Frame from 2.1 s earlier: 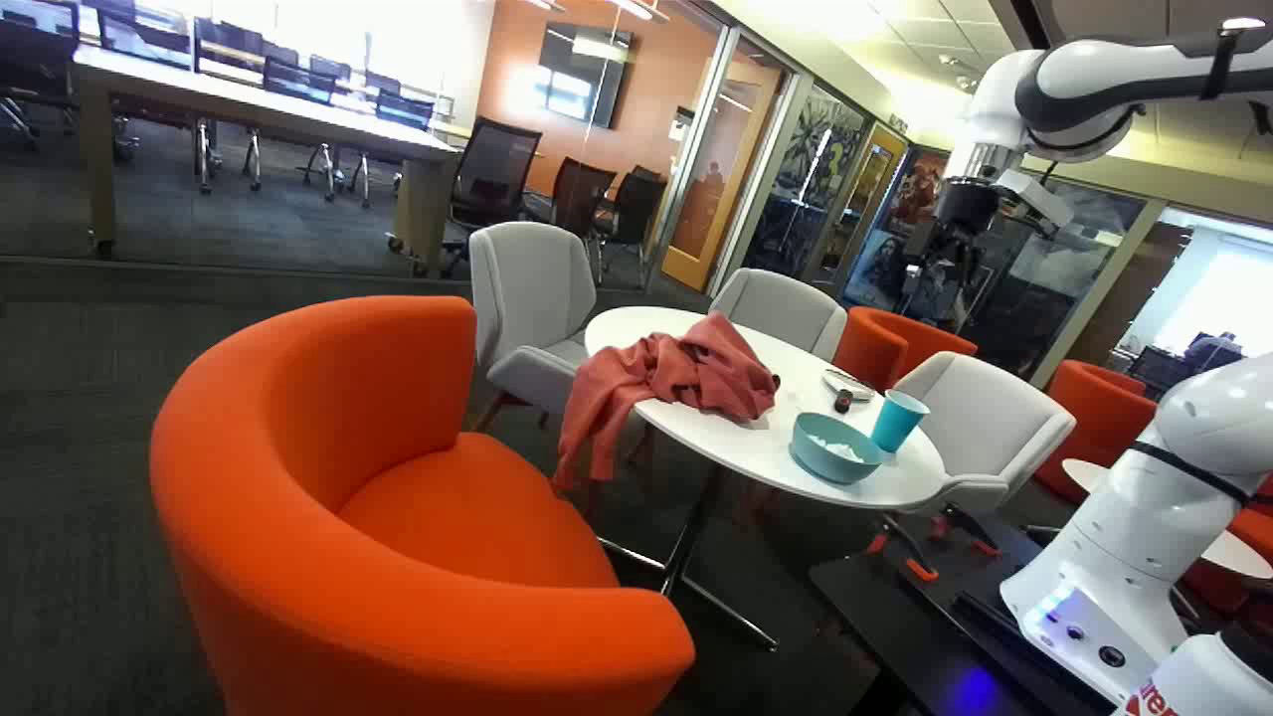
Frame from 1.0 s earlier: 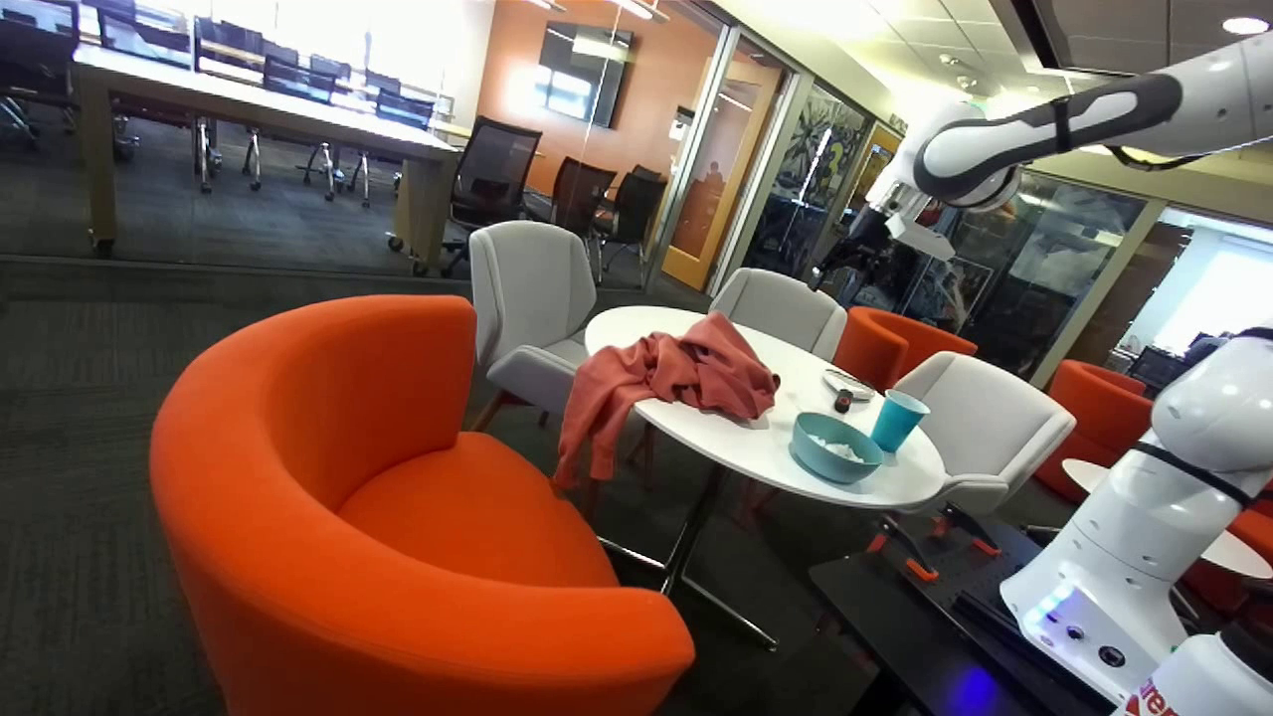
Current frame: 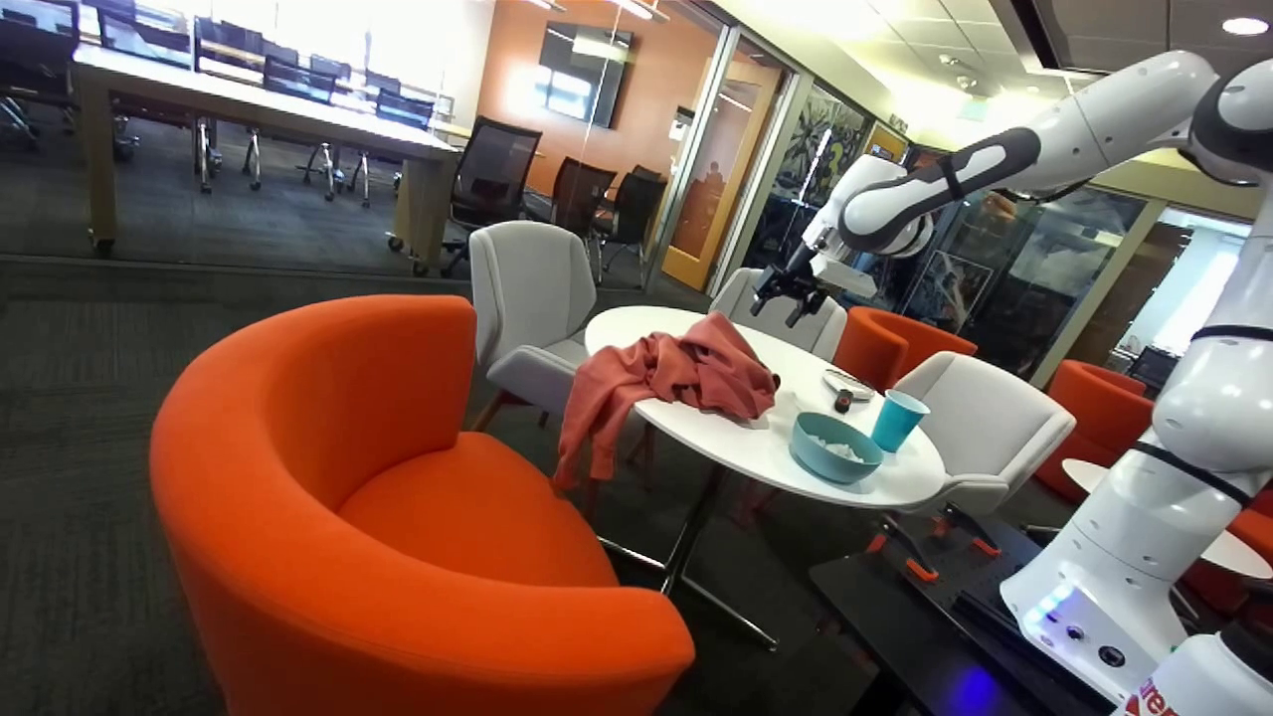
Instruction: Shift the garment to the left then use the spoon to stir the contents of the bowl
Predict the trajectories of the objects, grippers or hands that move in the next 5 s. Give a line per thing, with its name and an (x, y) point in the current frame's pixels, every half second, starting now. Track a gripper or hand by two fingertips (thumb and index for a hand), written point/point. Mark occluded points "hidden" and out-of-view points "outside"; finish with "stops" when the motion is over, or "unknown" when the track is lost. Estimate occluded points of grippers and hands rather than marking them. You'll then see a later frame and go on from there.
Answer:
salmon-red garment: (670, 380) (670, 380) (669, 380) (668, 379) (673, 369) (684, 357) (694, 347) stops
gripper: (785, 324)/(753, 314) (749, 341)/(718, 331) (725, 348)/(708, 344) (719, 338)/(715, 337) (741, 322)/(736, 321) (760, 315)/(755, 313) (789, 310)/(783, 307) (772, 289)/(749, 276) (827, 286)/(790, 276) (883, 321)/(842, 316) (891, 327)/(849, 323)

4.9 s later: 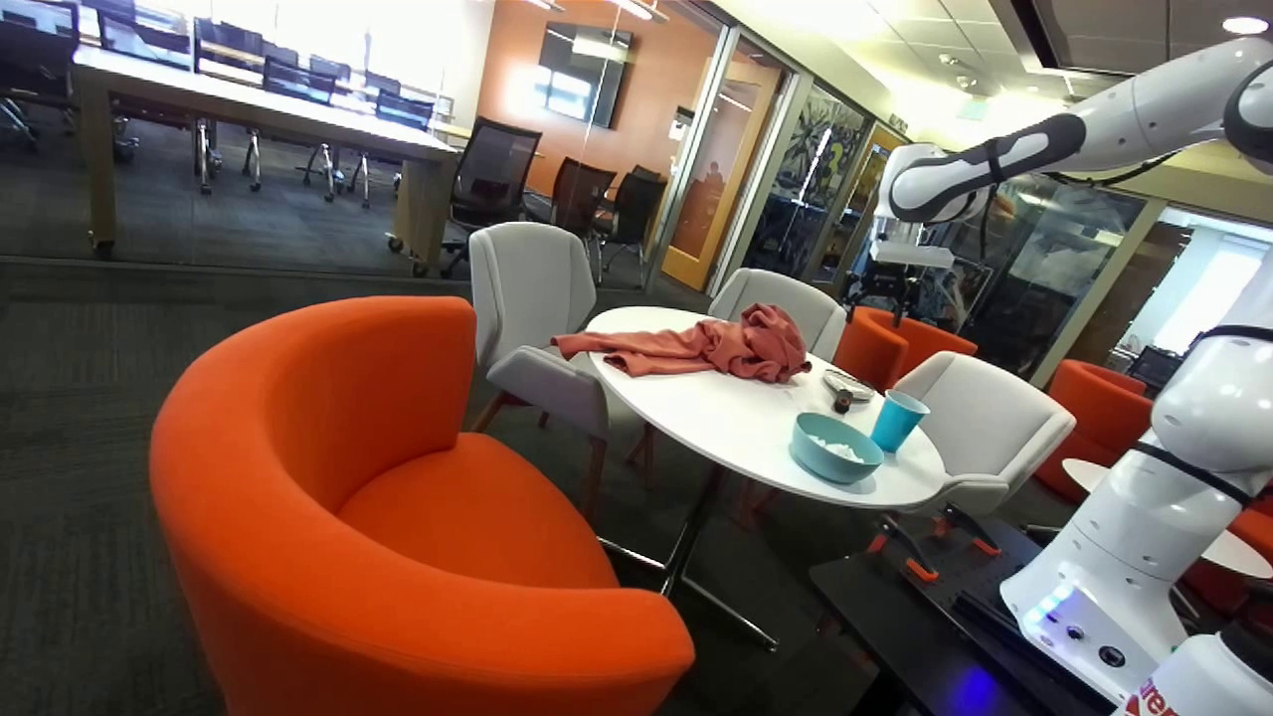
gripper: (891, 326)/(849, 322) (881, 343)/(840, 337) (868, 366)/(829, 356) (866, 368)/(827, 358) (851, 389)/(815, 377) (851, 400)/(814, 388) (843, 398)/(807, 391) (834, 406)/(799, 399) (830, 409)/(796, 400) (825, 412)/(796, 405) (809, 411)/(801, 409)

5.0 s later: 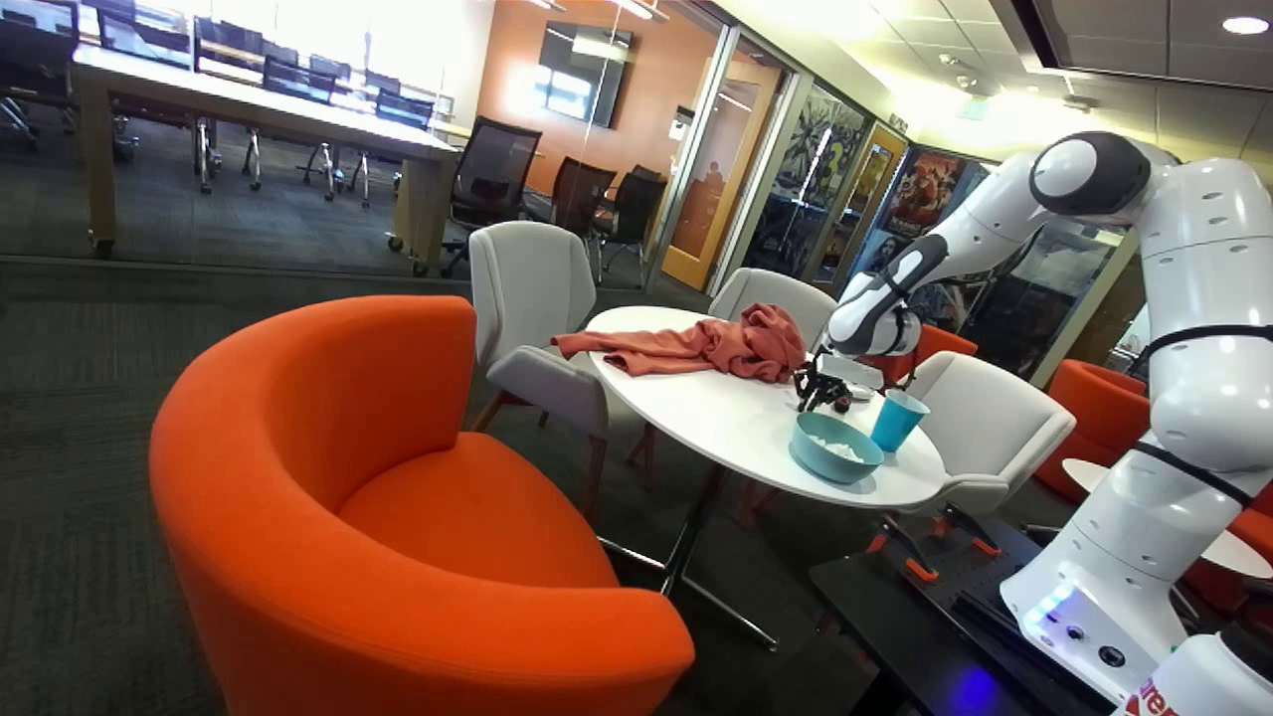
white plastic spoon: (802, 408) (798, 402) (806, 372) (815, 356) (825, 357) (840, 364) (855, 370) (857, 385) (853, 402) (850, 421) (859, 436)
gripper: (809, 411)/(801, 409) (804, 405)/(803, 405) (808, 374)/(806, 373) (826, 361)/(824, 360) (819, 350)/(817, 348) (851, 334)/(850, 332) (871, 351)/(869, 350) (864, 378)/(861, 376) (871, 386)/(868, 385) (865, 402)/(863, 400) (873, 424)/(871, 423)

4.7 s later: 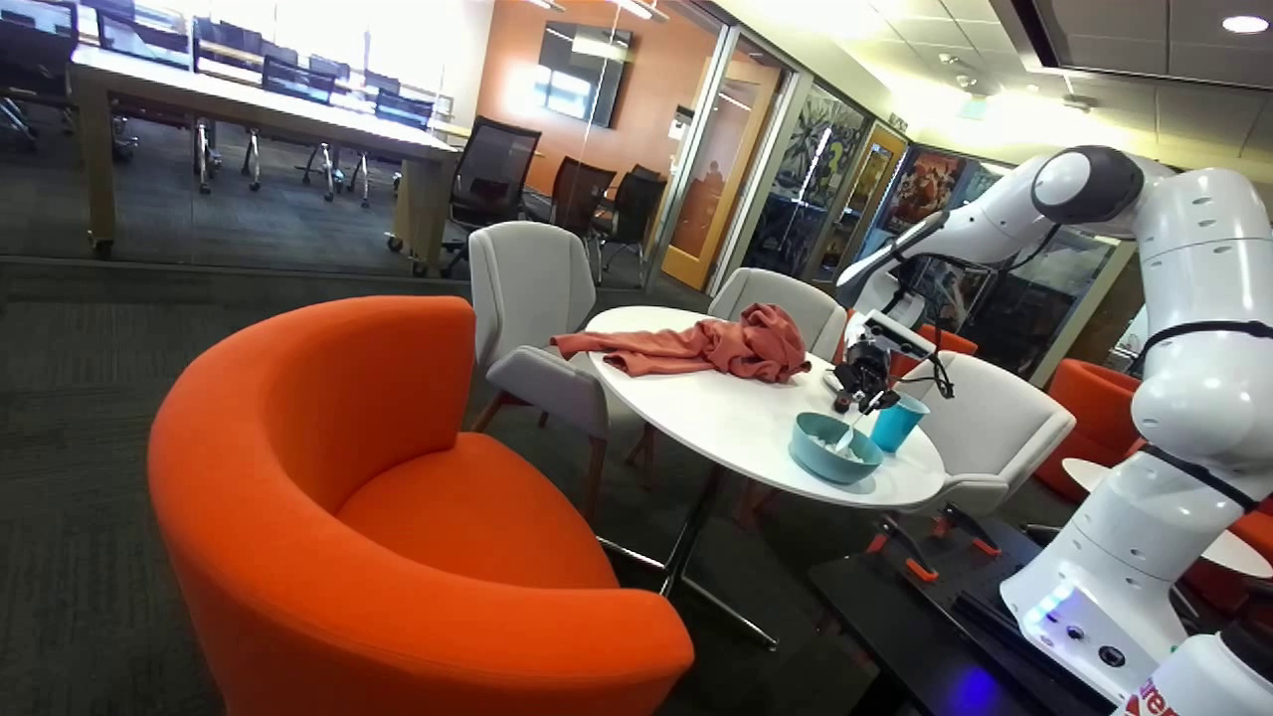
white plastic spoon: (849, 430) (868, 441) (863, 445) (839, 432) (828, 423) (817, 413) (812, 407) (823, 411) (827, 420) (822, 429) (814, 428)
teal bowl with white pieces: (835, 450) (835, 450) (835, 450) (822, 438) (817, 435) (811, 433) stops
gripper: (866, 413)/(864, 412) (882, 429)/(880, 428) (875, 440)/(872, 439) (851, 431)/(849, 430) (833, 414)/(831, 413) (824, 399)/(823, 397) (829, 399)/(828, 397) (845, 395)/(843, 393) (843, 408)/(841, 406) (834, 425)/(832, 424) (823, 426)/(822, 424)

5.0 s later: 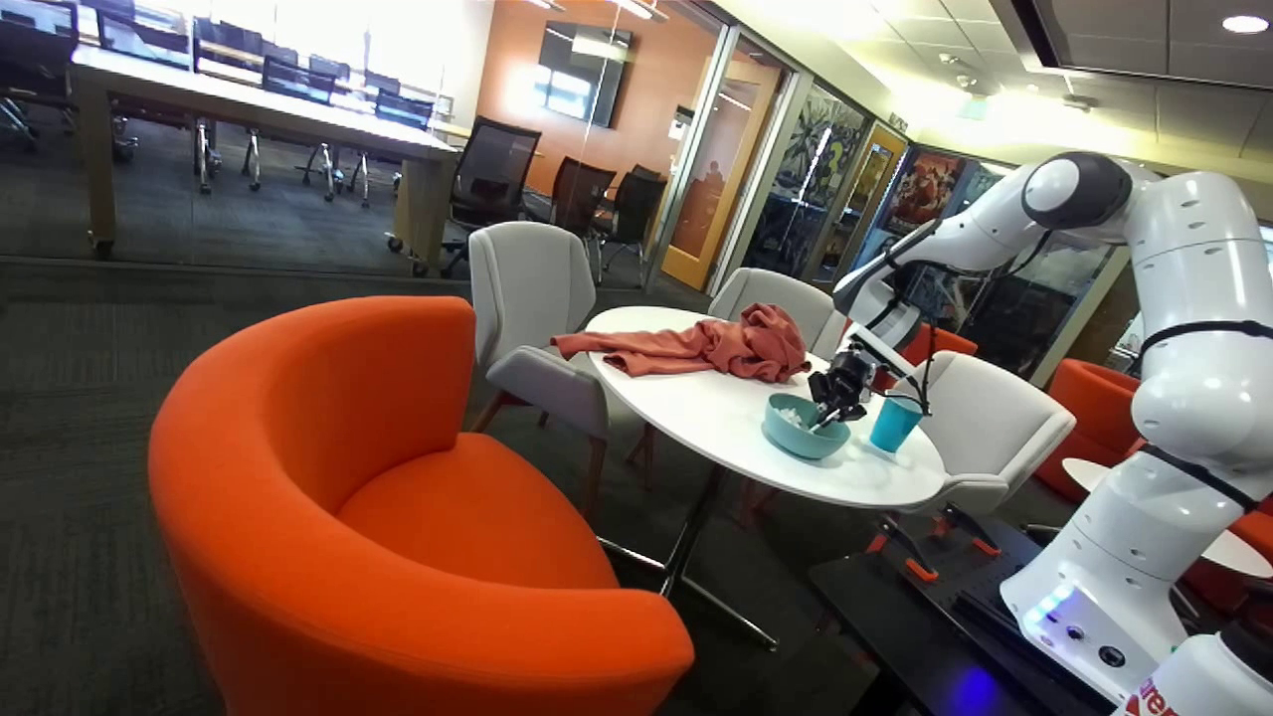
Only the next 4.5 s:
white plastic spoon: (814, 428) (804, 422) (804, 417) (805, 413) (809, 404) (821, 384) (830, 353) (818, 371) (810, 380) (804, 386)
human hand on the left: outside outside outside outside (316, 179)/(307, 193) (321, 166)/(316, 178) (344, 158)/(335, 168) (382, 144)/(370, 151) (463, 170)/(454, 178) (555, 206)/(549, 216)
human hand on the right: outside outside outside outside (394, 195)/(397, 206) (328, 160)/(326, 174) (406, 170)/(406, 182) (541, 197)/(543, 208) (596, 211)/(598, 221) (630, 222)/(632, 232)
gripper: (823, 426)/(822, 424) (818, 418)/(817, 416) (806, 413)/(805, 412) (810, 408)/(809, 406) (818, 405)/(817, 403) (828, 386)/(827, 384) (841, 347)/(840, 345) (826, 366)/(825, 364) (816, 395)/(812, 392) (829, 389)/(807, 373)

